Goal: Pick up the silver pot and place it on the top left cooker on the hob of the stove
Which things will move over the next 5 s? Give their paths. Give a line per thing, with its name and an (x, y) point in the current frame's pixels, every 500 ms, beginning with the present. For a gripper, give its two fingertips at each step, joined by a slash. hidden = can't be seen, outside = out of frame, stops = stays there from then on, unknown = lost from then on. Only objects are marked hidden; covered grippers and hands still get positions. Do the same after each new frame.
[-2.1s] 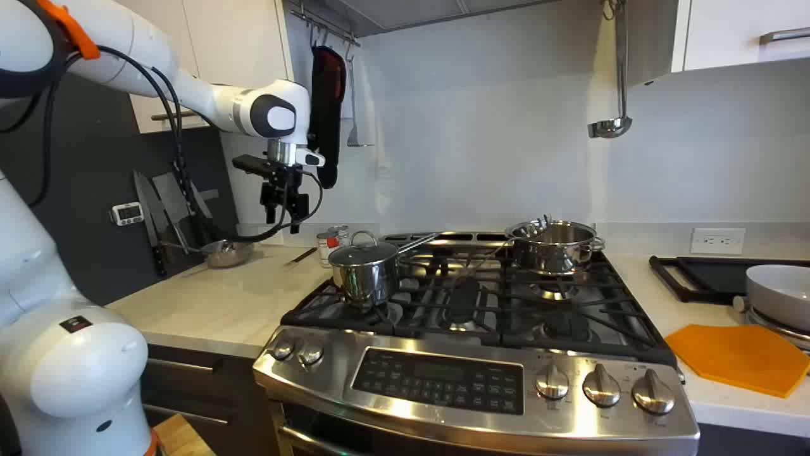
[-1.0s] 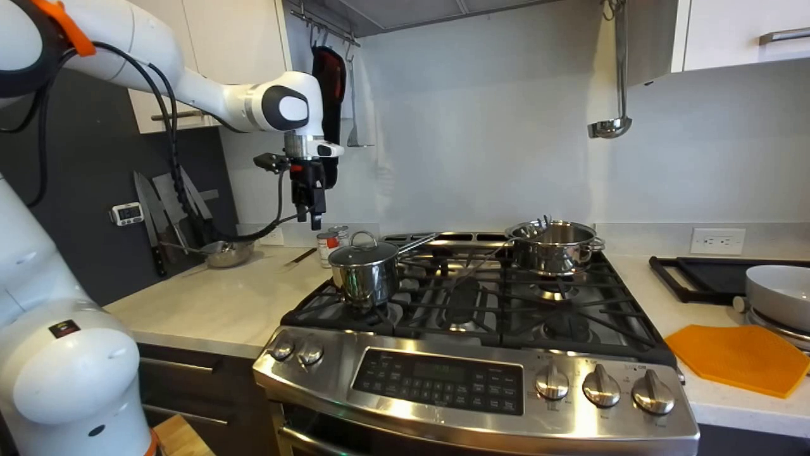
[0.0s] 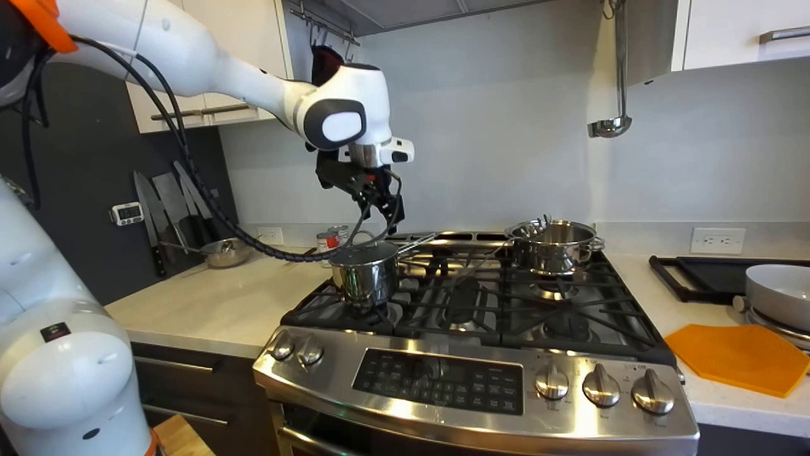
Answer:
gripper: (392, 234)/(367, 220) (398, 250)/(373, 229) (398, 249)/(373, 228) (397, 245)/(373, 221) (410, 248)/(391, 219) (420, 255)/(404, 226) (417, 257)/(402, 229) (413, 260)/(399, 231) (411, 260)/(398, 232) (408, 251)/(401, 234) (407, 250)/(401, 235)

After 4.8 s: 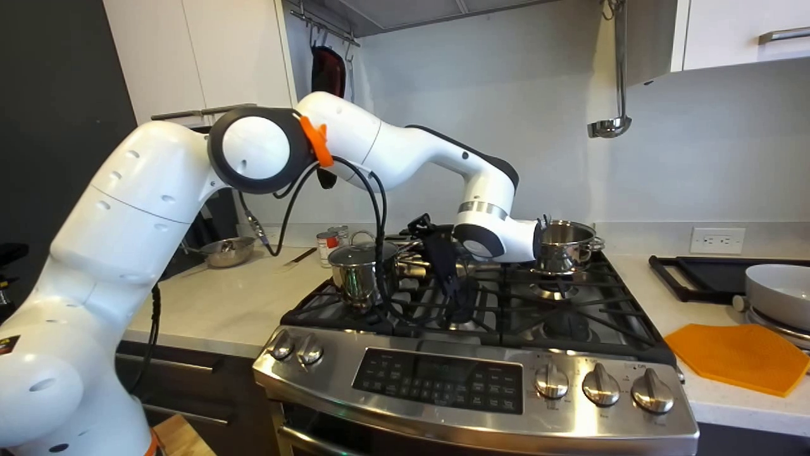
silver saucepan with glass lid: (366, 270) (364, 270) (363, 270) (363, 269) (362, 269) (362, 267) (366, 260) (377, 246) (385, 235) stops
gripper: (407, 250)/(401, 236) (407, 249)/(401, 236) (406, 246)/(402, 237) (408, 241)/(407, 238) (409, 240)/(409, 238) (409, 240)/(409, 239) (410, 240)/(410, 238) (430, 234)/(430, 232) (436, 219)/(436, 217) (434, 218)/(434, 216) (436, 225)/(436, 223)

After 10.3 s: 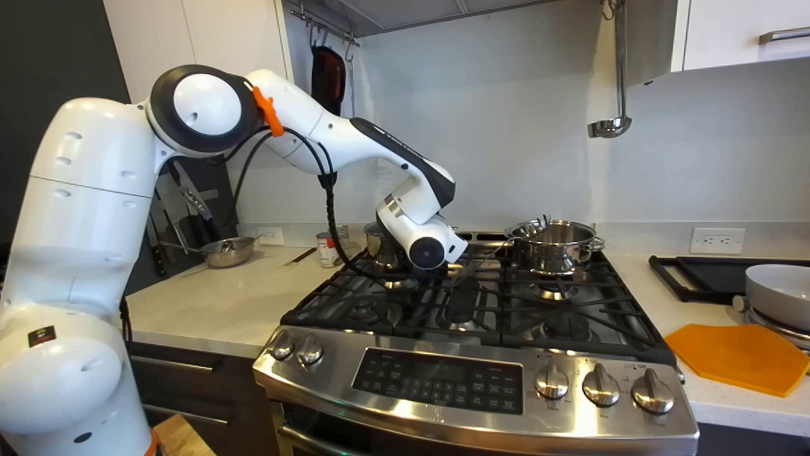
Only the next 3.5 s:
gripper: (436, 231)/(431, 207) (440, 232)/(435, 204) (441, 244)/(433, 215) (431, 247)/(421, 218) (397, 255)/(385, 224) (381, 267)/(362, 237) (368, 235)/(347, 214) (368, 233)/(347, 213)

